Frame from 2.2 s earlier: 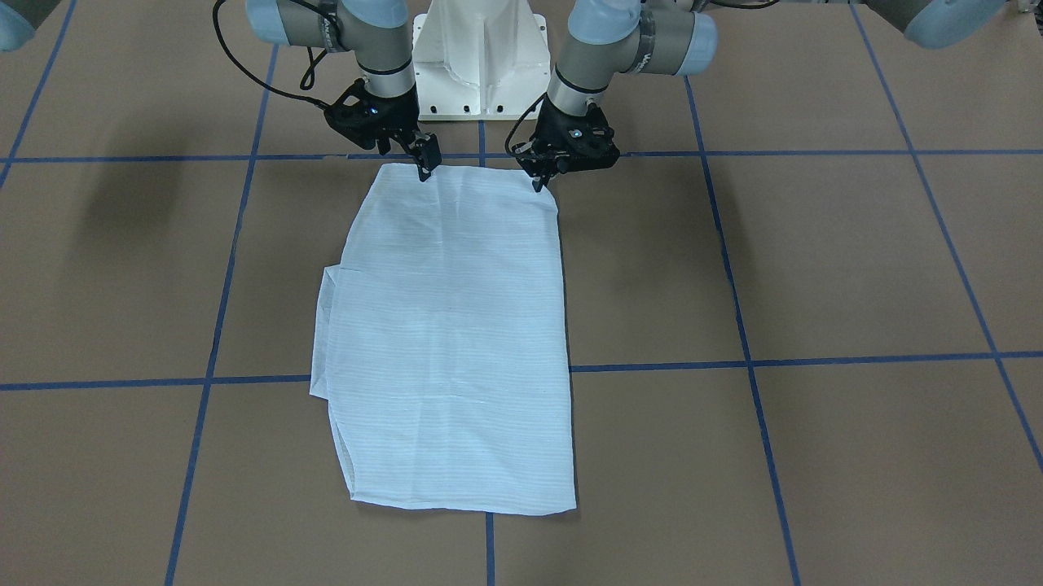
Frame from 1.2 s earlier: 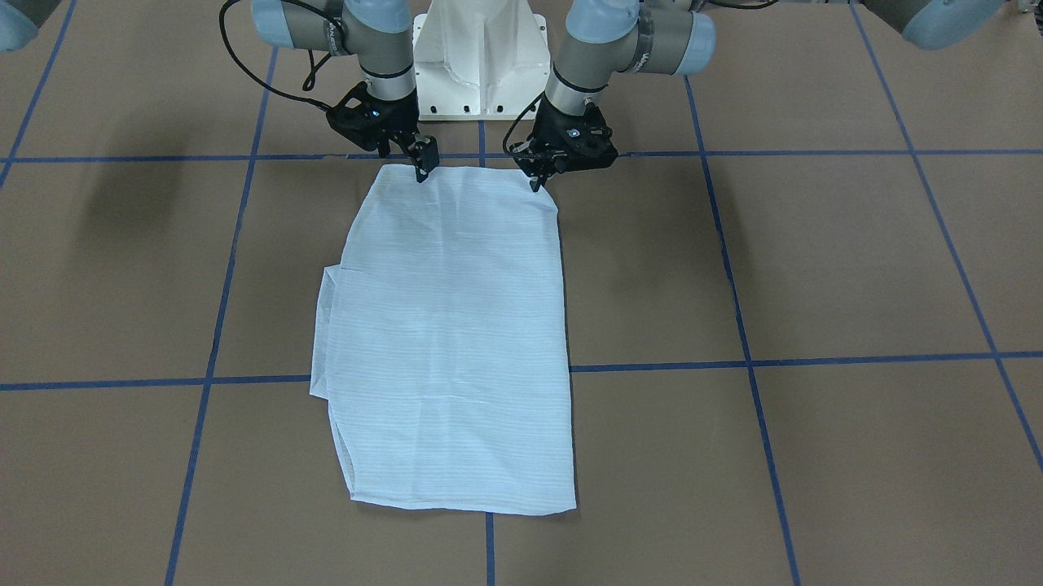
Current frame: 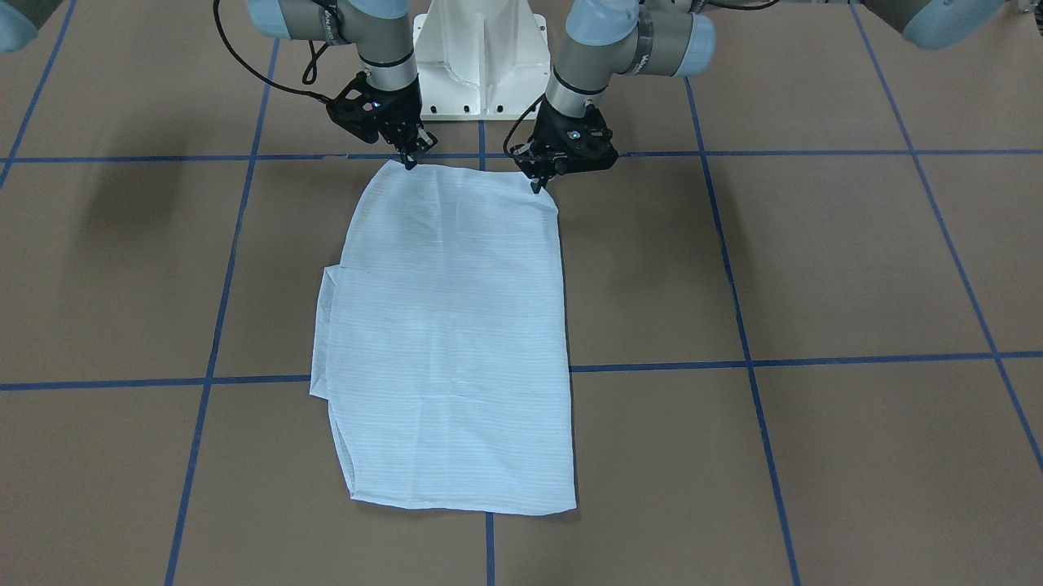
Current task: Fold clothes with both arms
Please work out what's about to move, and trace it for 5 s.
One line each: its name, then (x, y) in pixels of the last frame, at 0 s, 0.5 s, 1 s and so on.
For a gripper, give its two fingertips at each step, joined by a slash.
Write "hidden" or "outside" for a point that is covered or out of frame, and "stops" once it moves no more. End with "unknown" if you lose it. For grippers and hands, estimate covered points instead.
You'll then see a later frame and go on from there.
light blue shirt: (450, 342) (450, 342) (450, 342) (450, 342) (450, 342) (450, 342) (450, 342) (450, 342) (449, 335) (447, 327) (449, 302)
robot's left gripper: (535, 192)/(535, 192) (536, 192)/(536, 192) (536, 193)/(536, 193) (537, 193)/(536, 193) (537, 193)/(536, 194) (538, 194)/(537, 194) (539, 196)/(538, 196) (539, 196)/(538, 196) (537, 196)/(537, 196) (523, 178)/(523, 178) (513, 137)/(512, 137)
robot's right gripper: (410, 167)/(410, 167) (414, 171)/(407, 165) (431, 175)/(395, 152) (437, 180)/(400, 157) (434, 184)/(398, 160) (433, 185)/(398, 162) (429, 183)/(404, 166) (422, 178)/(414, 173) (420, 170)/(420, 170) (421, 159)/(421, 159) (422, 125)/(422, 125)

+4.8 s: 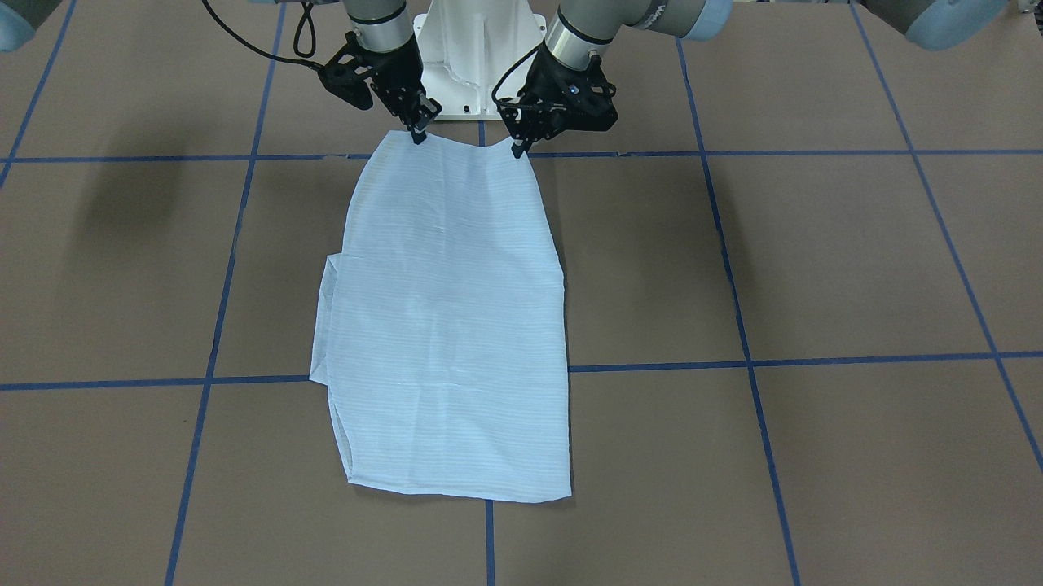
light blue shirt: (447, 322) (454, 268) (461, 220) (461, 240) (461, 260) (461, 275) (461, 279) (461, 283) stops
robot's left gripper: (516, 156)/(516, 156) (510, 84)/(509, 84) (516, 41)/(515, 41) (542, 122)/(542, 122) (540, 190)/(539, 190) (546, 239)/(545, 239) (537, 279)/(537, 279) (545, 307)/(545, 307) (539, 335)/(538, 335) (544, 343)/(544, 344) (567, 343)/(533, 353)
robot's right gripper: (420, 142)/(419, 142) (430, 94)/(430, 94) (435, 58)/(435, 58) (421, 114)/(421, 114) (407, 182)/(407, 182) (400, 243)/(400, 243) (411, 290)/(411, 290) (413, 314)/(413, 314) (404, 321)/(404, 321) (403, 322)/(403, 322) (405, 340)/(379, 319)

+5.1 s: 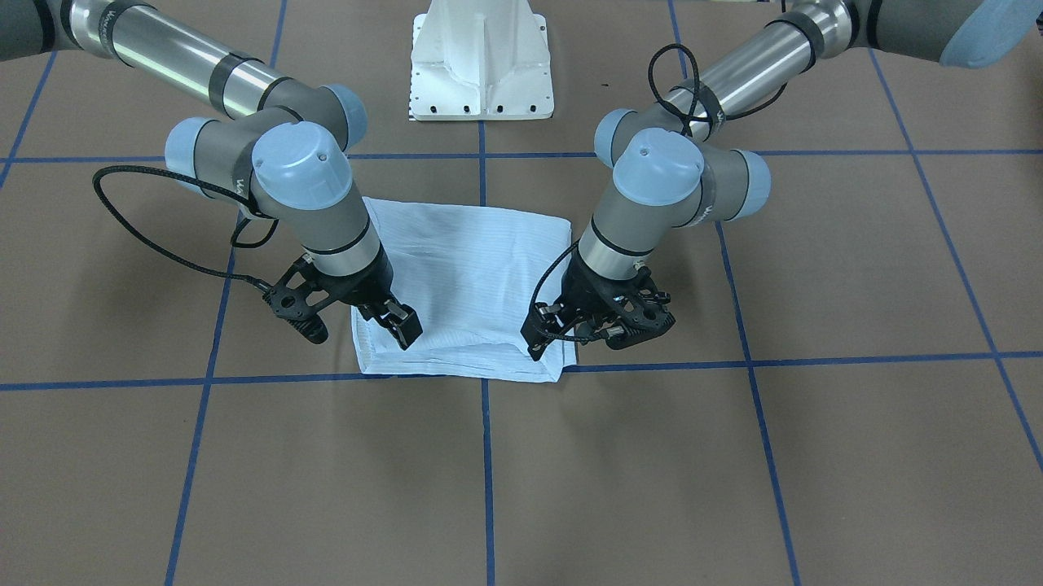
robot's left gripper: (575, 344)/(535, 356) (640, 339)/(587, 352) (748, 295)/(685, 301) (907, 274)/(834, 270) outside/(996, 219) outside/(1029, 210) outside/(1041, 195) outside outside stops
robot's right gripper: (405, 343)/(374, 319) (393, 342)/(343, 317) (232, 320)/(161, 309) (6, 274)/outside outside outside outside outside outside outside outside

